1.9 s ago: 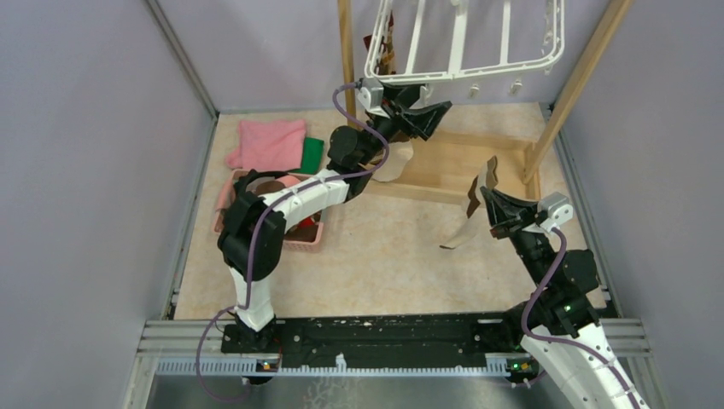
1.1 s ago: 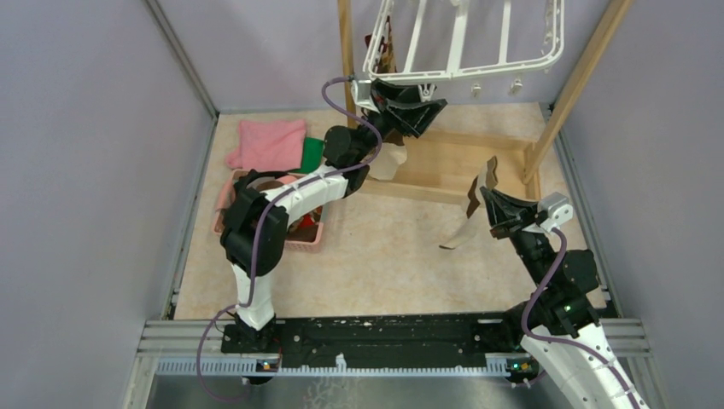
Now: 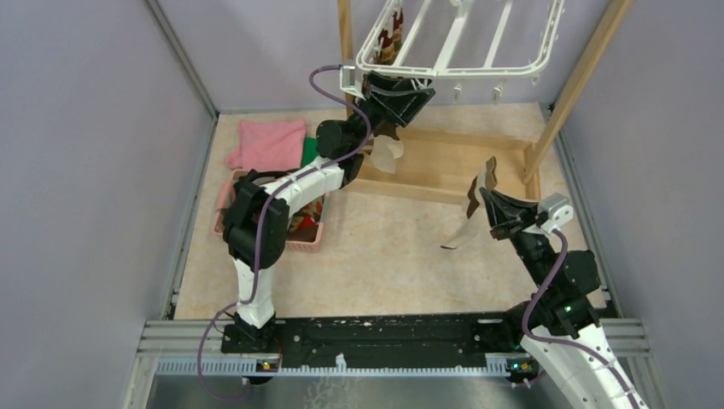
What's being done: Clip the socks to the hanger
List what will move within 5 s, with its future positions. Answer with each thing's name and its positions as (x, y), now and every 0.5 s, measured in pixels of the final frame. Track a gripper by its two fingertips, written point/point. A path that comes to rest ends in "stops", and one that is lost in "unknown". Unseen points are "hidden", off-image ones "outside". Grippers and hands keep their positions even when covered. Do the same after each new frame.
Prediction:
brown and cream striped sock: (475, 204) (473, 205) (464, 207) (449, 205) (432, 209) (415, 217) (413, 217) (411, 217) (411, 216) stops
brown argyle patterned sock: (380, 78) (380, 78) (376, 82) (370, 87) (366, 90) stops
robot's left gripper: (429, 78)/(433, 89) (421, 93)/(431, 107) (416, 106)/(427, 127) (405, 130)/(416, 156) (390, 166)/(393, 201) (392, 186)/(391, 217) (400, 197)/(398, 218) (403, 201)/(401, 213) (404, 198)/(402, 209) (403, 197)/(401, 207) (404, 201)/(404, 201)
robot's right gripper: (483, 185)/(484, 185) (482, 186)/(483, 185) (472, 188)/(472, 187) (455, 190)/(456, 190) (434, 193)/(435, 192) (419, 204)/(419, 203) (415, 204)/(415, 203) (413, 203)/(413, 202) stops

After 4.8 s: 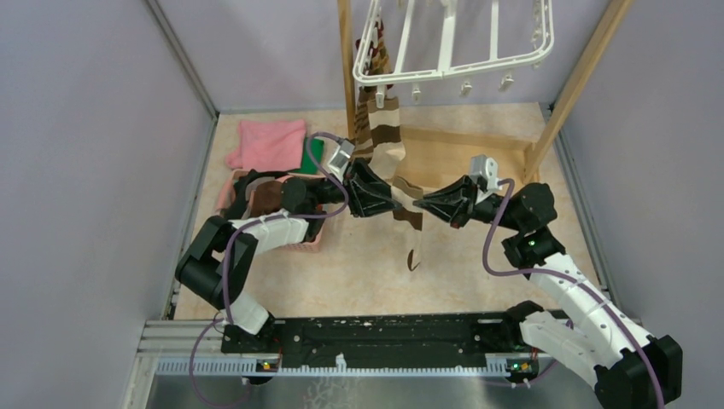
brown and cream striped sock: (409, 215) (403, 210) (390, 225) (387, 230) (386, 239) (384, 241) stops
robot's left gripper: (404, 196)/(402, 204) (399, 202)/(399, 202) (387, 214)/(387, 214) (388, 224)/(388, 224) (392, 233)/(392, 233) (390, 235)/(390, 235) (393, 240)/(393, 240) (392, 248)/(392, 248) (391, 252)/(391, 252) (390, 247)/(390, 247) (390, 243)/(390, 243)
robot's right gripper: (413, 200)/(414, 199) (412, 205)/(422, 178) (410, 154)/(433, 125) (403, 119)/(427, 93) (398, 108)/(422, 84) (404, 130)/(428, 104) (413, 212)/(424, 177) (405, 240)/(405, 209) (396, 246)/(389, 218) (398, 245)/(392, 223) (395, 230)/(395, 229)

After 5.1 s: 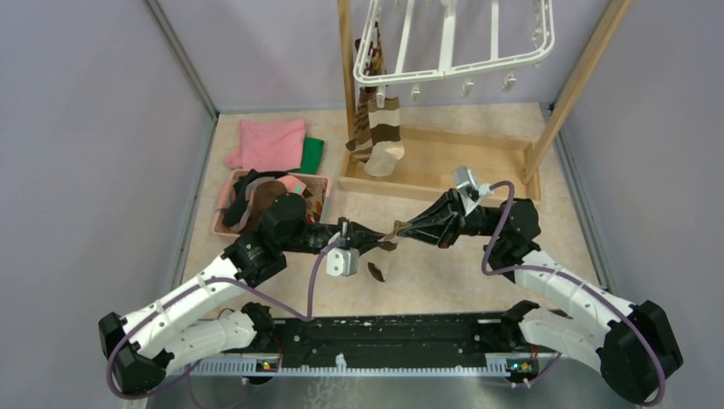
robot's left gripper: (389, 238)/(388, 241) (386, 217)/(389, 250) (391, 223)/(393, 238) (391, 229)/(391, 229) (383, 223)/(383, 223) (381, 228)/(381, 228) stops
robot's right gripper: (397, 230)/(397, 229) (397, 227)/(397, 227) (397, 226)/(396, 225) (398, 232)/(398, 219) (416, 198)/(432, 165) (404, 136)/(427, 109) (401, 109)/(426, 85) (397, 99)/(420, 76) (395, 93)/(415, 73) (394, 96)/(410, 78) (395, 96)/(409, 79)

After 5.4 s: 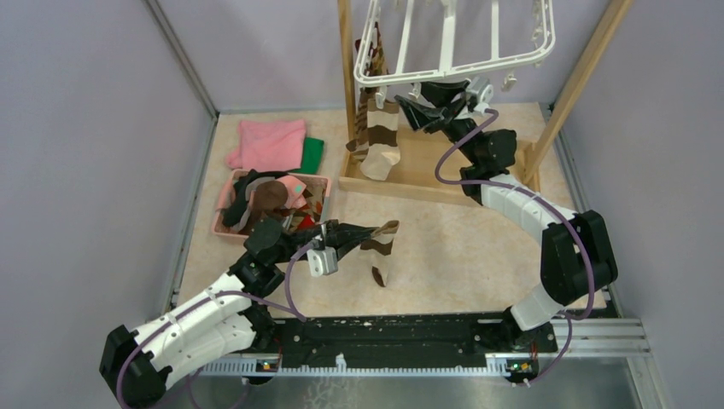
brown and cream striped sock: (381, 249) (381, 246) (381, 228) (380, 178) (387, 163) (395, 154) (401, 148) (404, 146) stops
robot's left gripper: (380, 232)/(380, 232) (380, 232)/(380, 232) (379, 206)/(379, 206) (377, 161)/(377, 161) (382, 132)/(382, 132) (390, 120)/(390, 120) (398, 115)/(398, 115) (401, 113)/(401, 113) stops

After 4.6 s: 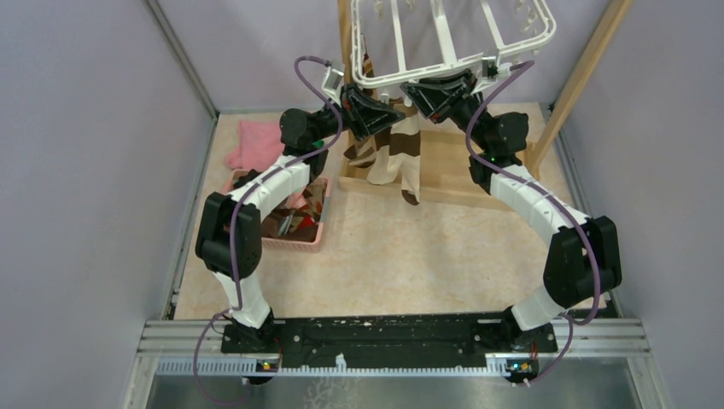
brown and cream striped sock: (406, 147) (407, 146) (408, 145) (407, 142) (407, 143) (406, 142) (417, 146) (426, 148) (428, 135) stops
robot's left gripper: (404, 113)/(404, 113) (404, 111)/(404, 111) (403, 107)/(403, 107) (402, 104)/(402, 104) (402, 104)/(402, 104) (403, 105)/(403, 105) (402, 104)/(403, 109) (392, 120)/(395, 132) (370, 152)/(378, 174) (343, 186)/(359, 209) (318, 191)/(343, 205)
robot's right gripper: (401, 83)/(403, 80) (401, 82)/(403, 79) (402, 82)/(404, 79) (401, 83)/(403, 79) (401, 84)/(403, 80) (396, 93)/(400, 82) (396, 105)/(404, 89) (415, 121)/(435, 101) (432, 152)/(459, 135) (462, 167)/(493, 161) (478, 176)/(509, 185)

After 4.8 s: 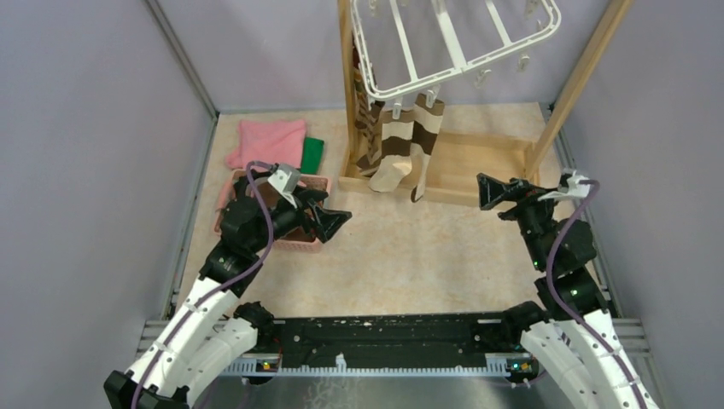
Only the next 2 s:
robot's left gripper: (328, 194)/(350, 212) (288, 177)/(309, 181) (279, 184)/(301, 188) (277, 193)/(301, 196) (277, 193)/(302, 198)
robot's right gripper: (481, 173)/(512, 177) (479, 176)/(509, 185) (488, 175)/(516, 192) (459, 176)/(494, 188) (468, 170)/(505, 182)

